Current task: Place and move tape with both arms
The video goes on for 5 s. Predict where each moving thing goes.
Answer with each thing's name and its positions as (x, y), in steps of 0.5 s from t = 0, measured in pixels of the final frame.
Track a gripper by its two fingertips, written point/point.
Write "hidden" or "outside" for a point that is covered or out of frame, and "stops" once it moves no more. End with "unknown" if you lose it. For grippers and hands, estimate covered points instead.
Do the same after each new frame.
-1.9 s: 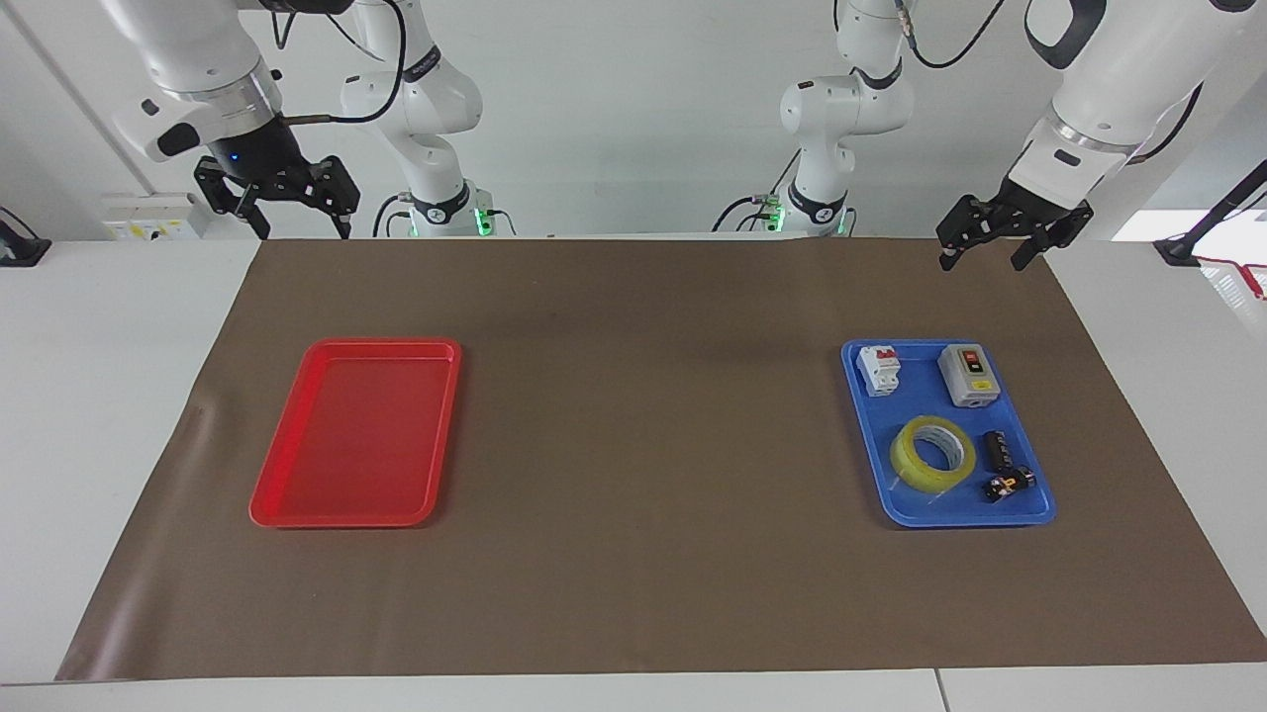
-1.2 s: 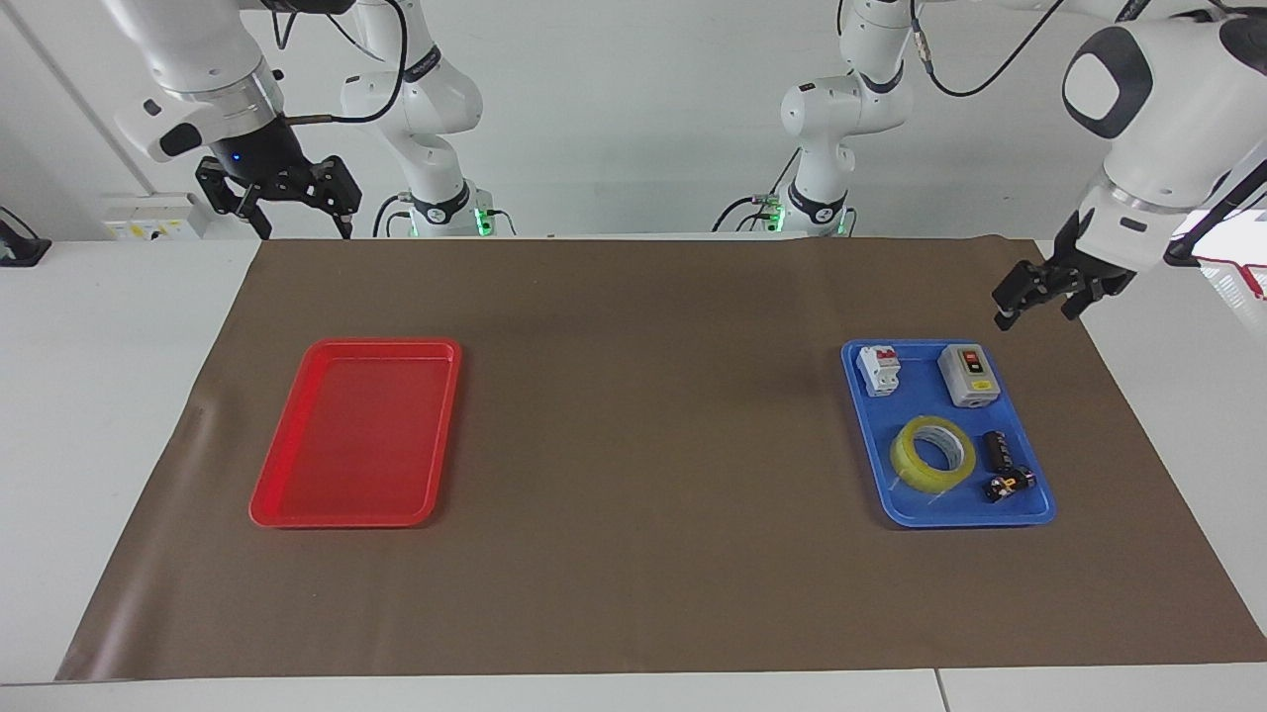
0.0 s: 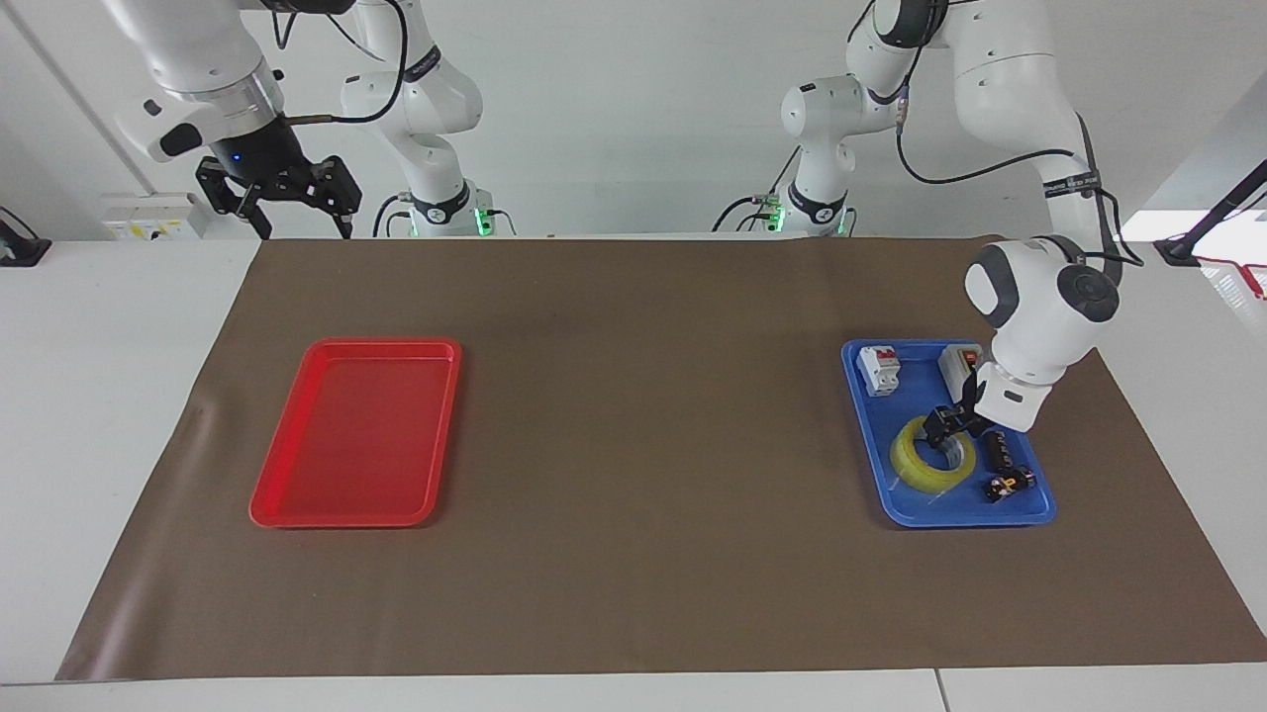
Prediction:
yellow tape roll: (932, 453) (925, 447) (877, 432) (736, 411) (649, 436) (636, 436) stops
robot's left gripper: (936, 442)/(973, 432) (947, 446)/(960, 443) (946, 429)/(958, 426) (743, 402)/(756, 400) (664, 438)/(676, 435) (658, 433)/(670, 430) (651, 434)/(680, 427) (733, 417)/(785, 397) (919, 329)/(979, 318) (959, 283)/(1021, 279) (956, 280)/(1018, 277)
robot's right gripper: (269, 234)/(345, 234) (269, 234)/(345, 234) (269, 234)/(345, 234) (269, 234)/(345, 234) (269, 234)/(345, 234) (269, 234)/(345, 234) (269, 234)/(345, 234) (271, 235)/(346, 235) (368, 270)/(440, 267) (518, 377)/(582, 373) (576, 431)/(632, 427)

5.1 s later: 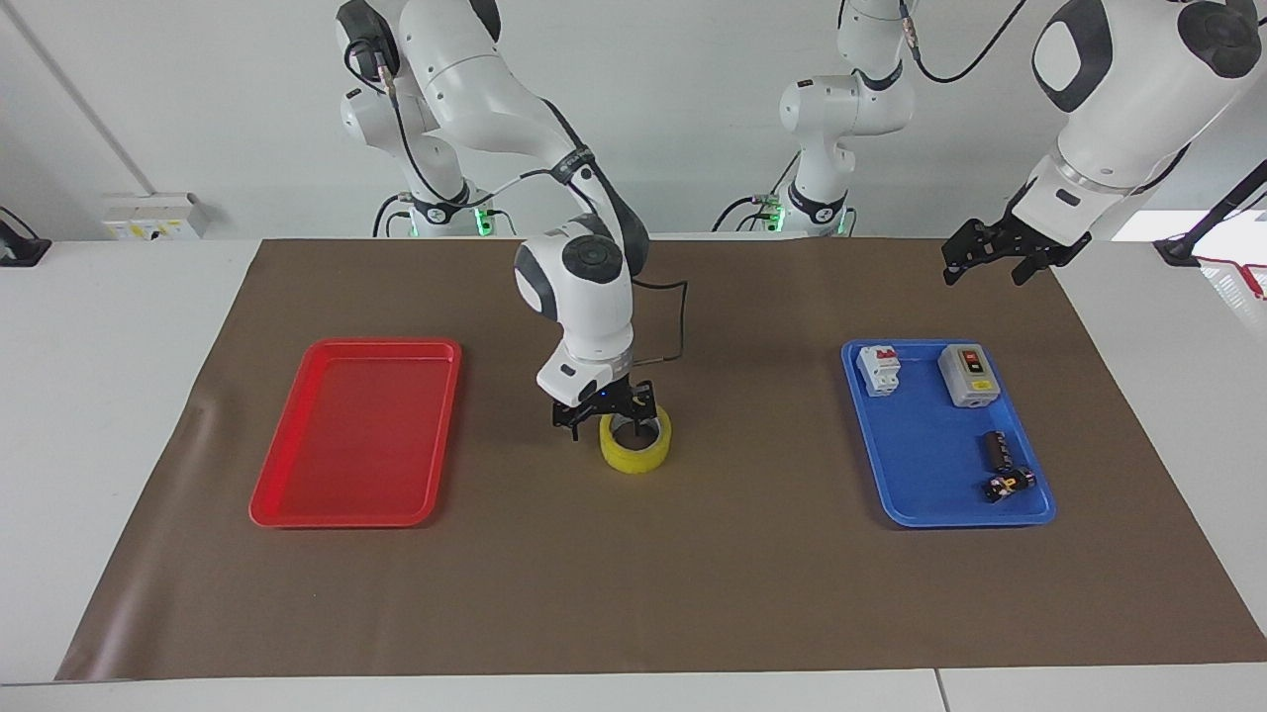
yellow tape roll: (636, 435) (636, 435) (615, 428) (444, 395) (352, 394) (363, 401) (369, 411) stops
robot's right gripper: (578, 439)/(634, 434) (587, 449)/(620, 443) (582, 440)/(594, 438) (405, 411)/(420, 409) (312, 415)/(326, 412) (331, 417)/(345, 414) (336, 429)/(350, 426) (291, 418)/(351, 411) (250, 315)/(321, 321) (232, 224)/(308, 232) (275, 230)/(352, 233)

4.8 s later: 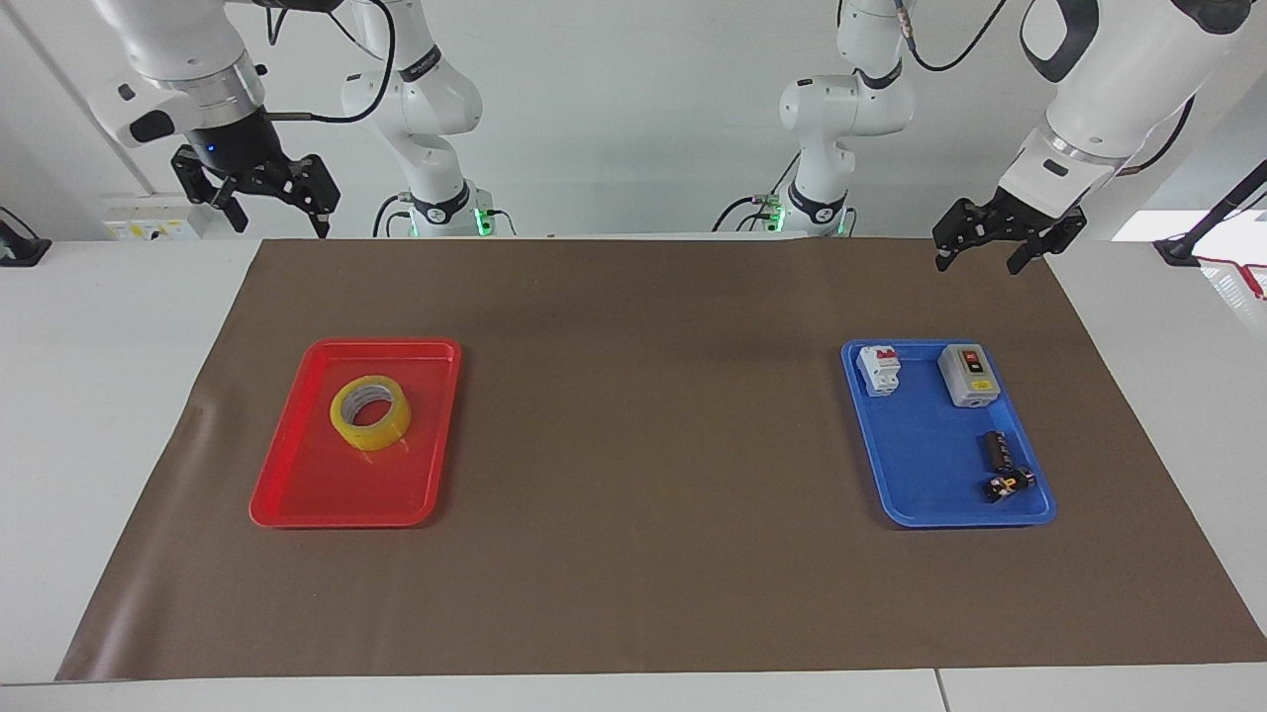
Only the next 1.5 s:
robot's right gripper: (247, 227)/(323, 232) (286, 238)/(361, 241) stops

